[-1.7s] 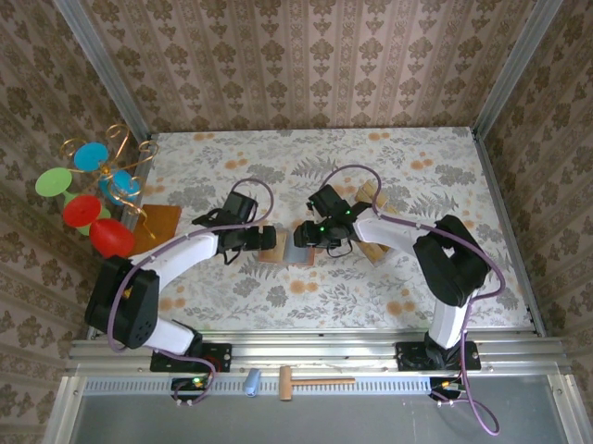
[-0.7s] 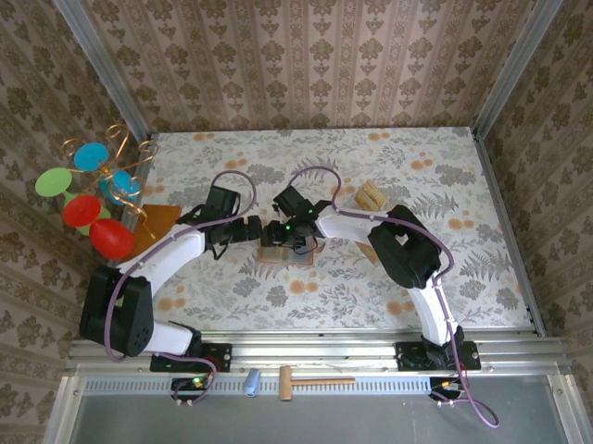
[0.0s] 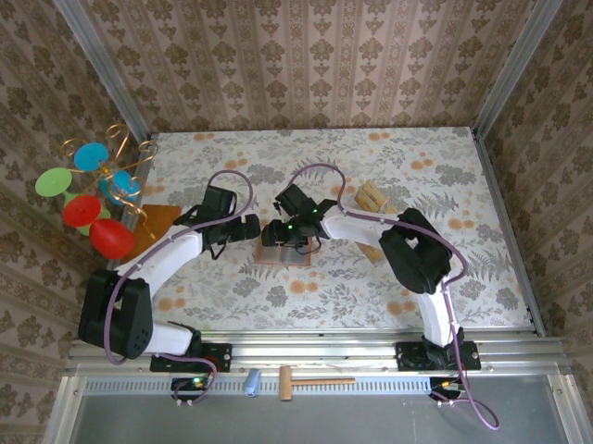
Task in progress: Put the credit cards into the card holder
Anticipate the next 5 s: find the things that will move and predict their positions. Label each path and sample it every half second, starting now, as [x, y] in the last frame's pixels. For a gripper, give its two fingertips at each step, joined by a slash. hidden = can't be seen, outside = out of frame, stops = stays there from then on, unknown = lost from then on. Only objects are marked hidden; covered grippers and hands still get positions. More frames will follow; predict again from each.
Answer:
robot's left gripper: [222, 232]/[253, 227] [228, 238]/[258, 234] [243, 246]/[273, 244] [250, 248]/[280, 246] [251, 249]/[281, 246] [250, 248]/[280, 245] [250, 246]/[280, 243] [250, 245]/[280, 243] [250, 245]/[280, 243] [250, 245]/[280, 243] [246, 238]/[276, 236]
robot's right gripper: [265, 242]/[279, 243] [293, 253]/[308, 252] [329, 230]/[345, 229] [356, 232]/[372, 229] [361, 241]/[376, 238] [362, 244]/[371, 242] [365, 245]/[371, 243] [368, 248]/[374, 246] [370, 249]/[374, 248] [370, 242]/[370, 242] [359, 232]/[359, 232]

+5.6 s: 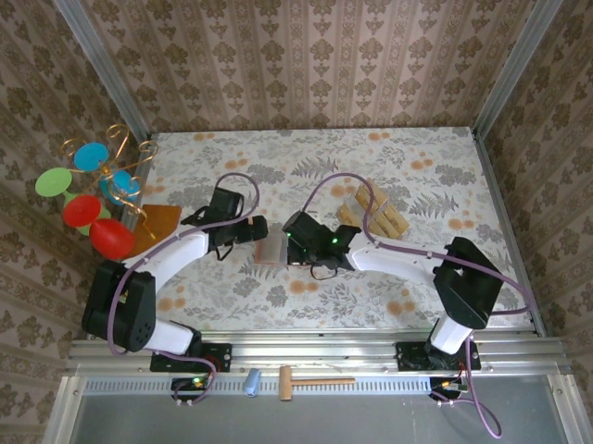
gold credit card: hidden hidden hidden hidden hidden [294, 246] [299, 241] [306, 231] [302, 230] stops
robot's left gripper: [230, 234]/[261, 228] [227, 232]/[257, 226] [227, 234]/[257, 227] [227, 234]/[257, 227] [230, 235]/[259, 229] [234, 239]/[264, 234] [238, 241]/[269, 238] [241, 244]/[272, 244] stops
robot's right gripper: [297, 249]/[297, 249] [287, 244]/[288, 244] [288, 248]/[289, 248] [293, 251]/[293, 251] [300, 247]/[300, 247] [299, 247]/[300, 247] [296, 237]/[297, 237] [311, 234]/[312, 234] [305, 231]/[306, 231] [305, 236]/[306, 236] [305, 237]/[305, 237]

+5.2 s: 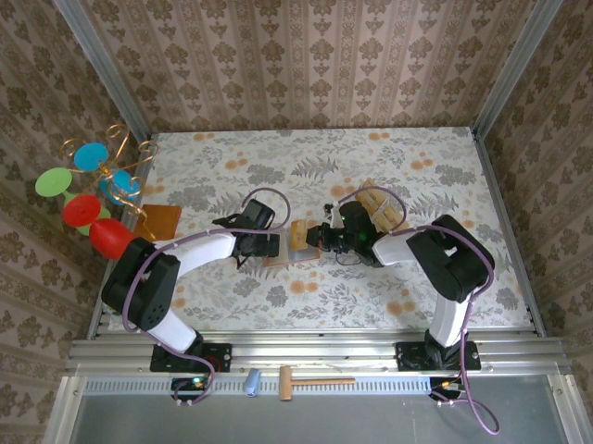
gold credit card: [299, 234] [298, 234] [296, 235] [296, 235] [297, 235] [297, 235] [295, 235] [295, 238] [295, 243] stops
robot's right gripper: [304, 237]/[304, 237] [303, 238]/[303, 238] [302, 239]/[302, 239] [300, 238]/[301, 238] [301, 238]/[301, 238] [303, 236]/[303, 236] [299, 237]/[300, 237] [299, 240]/[300, 240] [301, 246]/[301, 246] stops

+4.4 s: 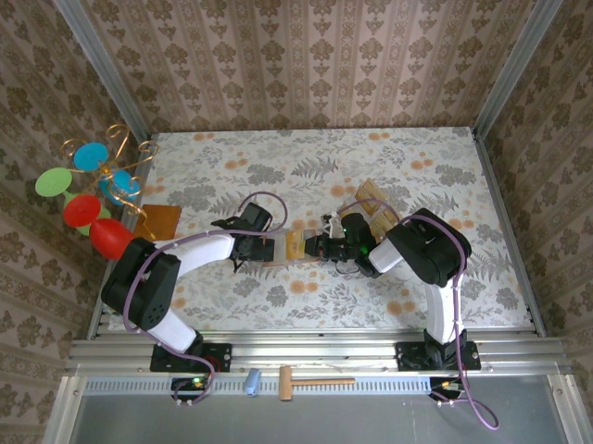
robot's right gripper: [301, 248]/[301, 248] [301, 249]/[301, 249] [301, 250]/[301, 250] [300, 250]/[301, 250] [300, 250]/[300, 251] [297, 251]/[297, 251] [297, 251]/[298, 251] [293, 250]/[295, 251] [288, 247]/[299, 251] [298, 249]/[313, 251] [311, 242]/[311, 242]

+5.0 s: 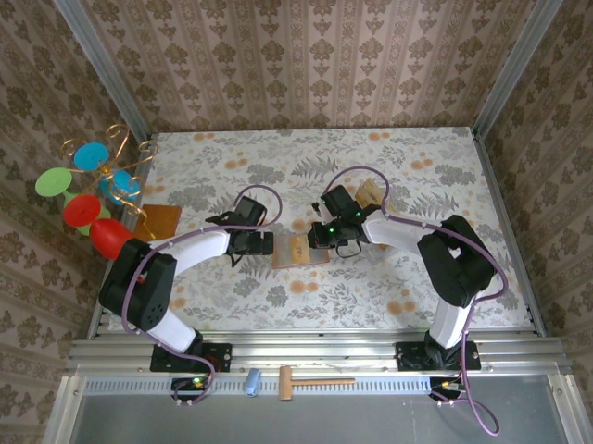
gold credit card: [300, 249] [300, 249] [300, 249] [297, 249] [291, 250] stops
robot's right gripper: [311, 242]/[311, 242] [310, 247]/[310, 247] [311, 246]/[311, 246] [308, 249]/[309, 249] [302, 250]/[303, 250] [299, 252]/[299, 252] [305, 247]/[306, 247] [301, 244]/[302, 244] [295, 246]/[296, 246] stops

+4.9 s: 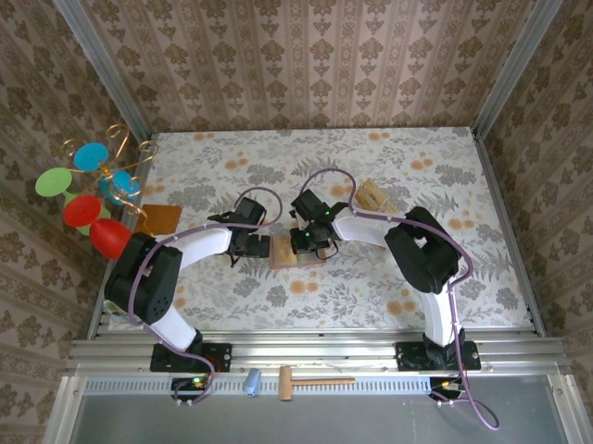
gold credit card: [287, 250] [283, 251] [281, 252] [281, 252] [280, 252] [278, 252] stops
robot's left gripper: [229, 247]/[260, 249] [230, 247]/[261, 249] [228, 246]/[260, 248] [223, 247]/[255, 247] [224, 247]/[255, 247] [225, 247]/[257, 248] [226, 246]/[257, 248] [223, 245]/[254, 246] [220, 236]/[252, 237] [241, 235]/[273, 237] [255, 240]/[286, 243]
robot's right gripper: [296, 249]/[296, 249] [292, 250]/[293, 250] [290, 249]/[291, 249] [291, 248]/[291, 247] [292, 251]/[293, 251] [290, 249]/[290, 249] [287, 250]/[287, 250] [287, 247]/[287, 247] [295, 236]/[300, 236] [310, 239]/[311, 239] [310, 240]/[310, 240]

